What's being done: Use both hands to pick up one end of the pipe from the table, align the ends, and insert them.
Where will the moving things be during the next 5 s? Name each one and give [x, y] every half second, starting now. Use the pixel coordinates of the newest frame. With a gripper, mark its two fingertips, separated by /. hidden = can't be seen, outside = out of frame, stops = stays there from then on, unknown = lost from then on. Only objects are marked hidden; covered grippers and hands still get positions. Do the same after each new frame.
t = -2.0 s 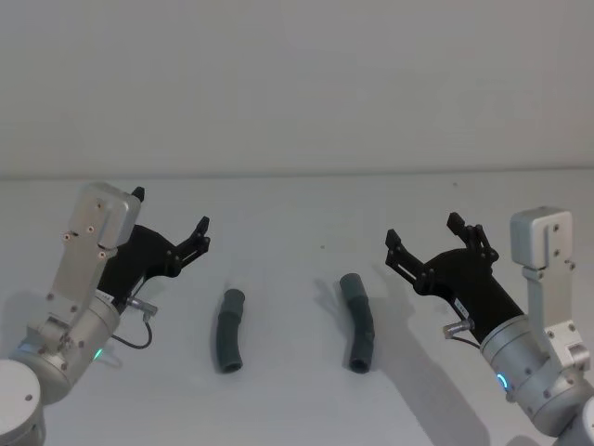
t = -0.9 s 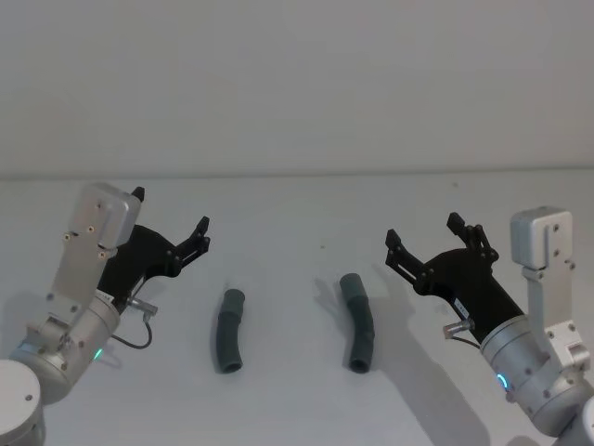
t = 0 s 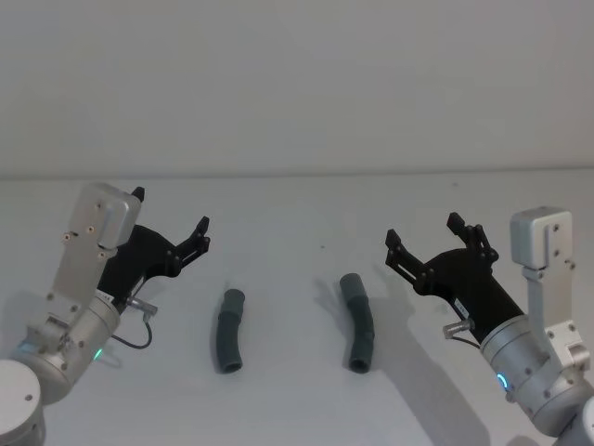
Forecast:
robot's left gripper: [144, 191]/[204, 220] [144, 190]/[204, 220] [144, 191]/[204, 220] [146, 188]/[207, 217] [160, 189]/[220, 214] [173, 221]/[234, 243] [186, 253]/[248, 277] [180, 272]/[244, 293] [168, 297]/[231, 314] [171, 301]/[233, 320] [192, 277]/[253, 303]

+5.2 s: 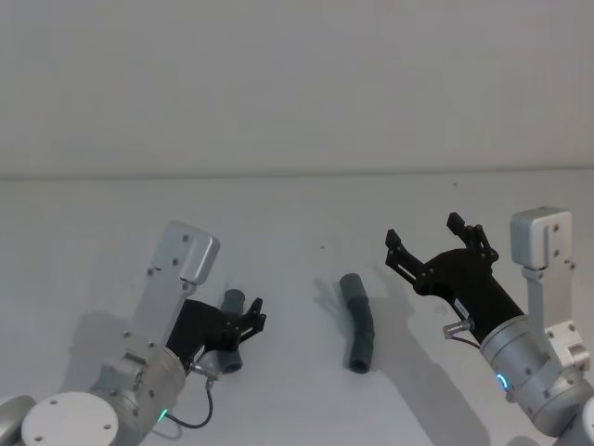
gray pipe with white connector: [228, 328] [228, 328] [228, 328] [228, 328] [228, 328] [228, 328] [225, 328] [225, 328] [225, 328] [231, 319] [244, 296]
robot's left gripper: [197, 277]/[257, 303] [198, 282]/[259, 304] [202, 288]/[263, 307] [200, 296]/[259, 314] [199, 305]/[257, 324] [199, 309]/[254, 328] [212, 315]/[241, 325] [217, 317]/[235, 324] [217, 318]/[235, 324] [220, 314]/[238, 321] [251, 274]/[268, 283]

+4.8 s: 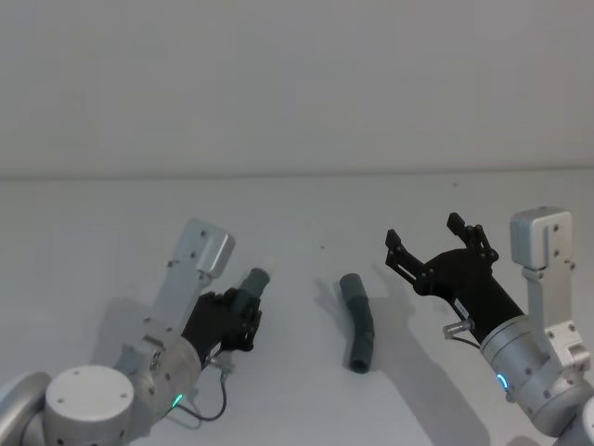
gray pipe with white connector: [239, 305] [250, 282] [260, 260] [270, 238] [257, 234] [249, 230] [263, 228] [259, 239] [258, 248] stops
robot's left gripper: [235, 294]/[253, 302] [269, 251]/[285, 262] [287, 232]/[300, 249] [273, 225]/[280, 247] [237, 219]/[241, 242] [249, 219]/[252, 242] [258, 216]/[262, 239] [256, 226]/[259, 250] [254, 236]/[256, 260] stops
robot's right gripper: [390, 233]/[451, 215] [388, 234]/[447, 216] [372, 244]/[428, 226] [368, 266]/[423, 250] [354, 280]/[410, 261] [337, 287]/[394, 266] [330, 298]/[385, 276] [328, 307]/[383, 281] [335, 317]/[389, 292] [328, 322]/[381, 298] [326, 321]/[370, 302]

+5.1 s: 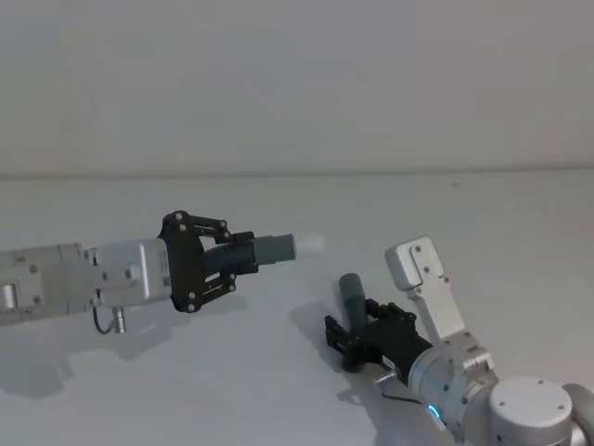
gray pipe with wide socket: [356, 322] [351, 326] [352, 323] [361, 309] [386, 296] [411, 282] [421, 267] [430, 251] [440, 236] [411, 234] [393, 234]
robot's right gripper: [328, 321]/[367, 303] [340, 315]/[354, 309] [341, 314]/[352, 308] [344, 301]/[354, 292] [361, 292]/[369, 280] [398, 284]/[403, 269] [451, 262]/[452, 246] [459, 246]/[459, 229] [433, 244]/[432, 227] [401, 241]/[401, 223] [386, 243]/[386, 225]

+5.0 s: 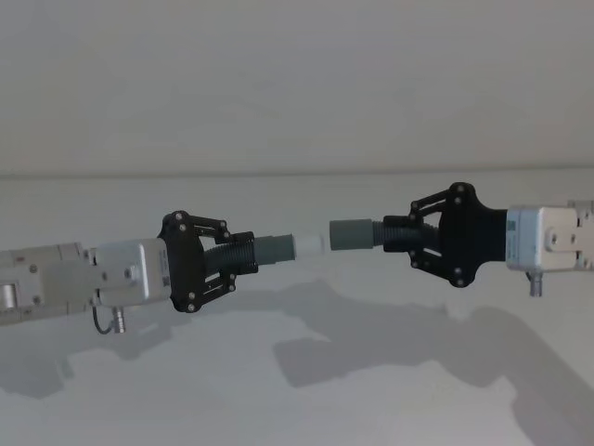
gray pipe with wide socket: [393, 234] [385, 235] [382, 238] [380, 238] [380, 238] [380, 238] [380, 238] [380, 238] [381, 239] [392, 244] [403, 240]
robot's right gripper: [386, 243]/[386, 225] [378, 245]/[378, 226] [375, 247]/[374, 229] [373, 248]/[372, 230] [372, 248]/[372, 230] [372, 247]/[372, 230] [372, 247]/[372, 230] [372, 247]/[372, 230] [372, 248]/[372, 230] [386, 253]/[386, 236] [397, 249]/[396, 231]

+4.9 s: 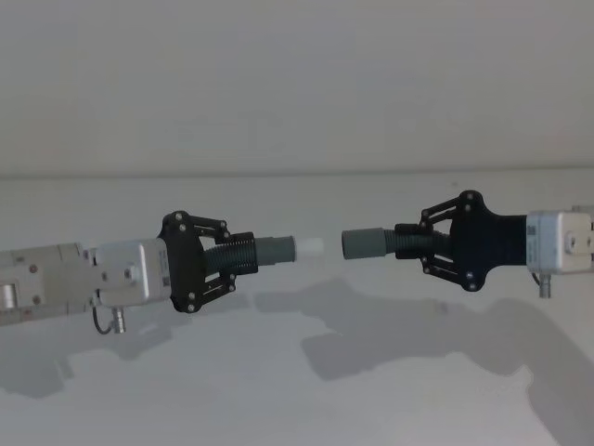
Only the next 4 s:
gray pipe with wide socket: [404, 241] [402, 239] [398, 239] [393, 241] [389, 242] [385, 243] stops
robot's right gripper: [397, 250]/[397, 232] [394, 248]/[394, 230] [393, 245]/[393, 228] [383, 253]/[383, 235] [378, 252]/[378, 234] [376, 252]/[375, 234] stops

